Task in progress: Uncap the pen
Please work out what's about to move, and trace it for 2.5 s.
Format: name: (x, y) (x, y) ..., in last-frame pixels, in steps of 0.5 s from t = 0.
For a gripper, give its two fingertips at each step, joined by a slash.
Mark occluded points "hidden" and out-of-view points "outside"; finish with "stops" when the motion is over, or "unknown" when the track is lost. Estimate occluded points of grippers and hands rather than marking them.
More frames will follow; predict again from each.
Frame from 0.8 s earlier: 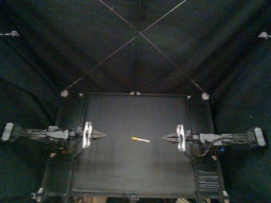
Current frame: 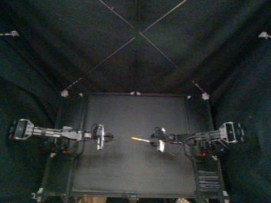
white pen with orange cap: (141, 139) (141, 139) (140, 139) (136, 139) (132, 139) (133, 139)
left gripper: (118, 137)/(118, 139) (121, 135)/(120, 142) (124, 134)/(123, 144) (127, 135)/(126, 144) (128, 136)/(127, 143) (128, 138)/(128, 141)
right gripper: (151, 138)/(149, 143) (148, 138)/(146, 143) (145, 138)/(144, 142) (141, 139)/(140, 141) (138, 139)/(137, 141) (138, 139)/(137, 141)

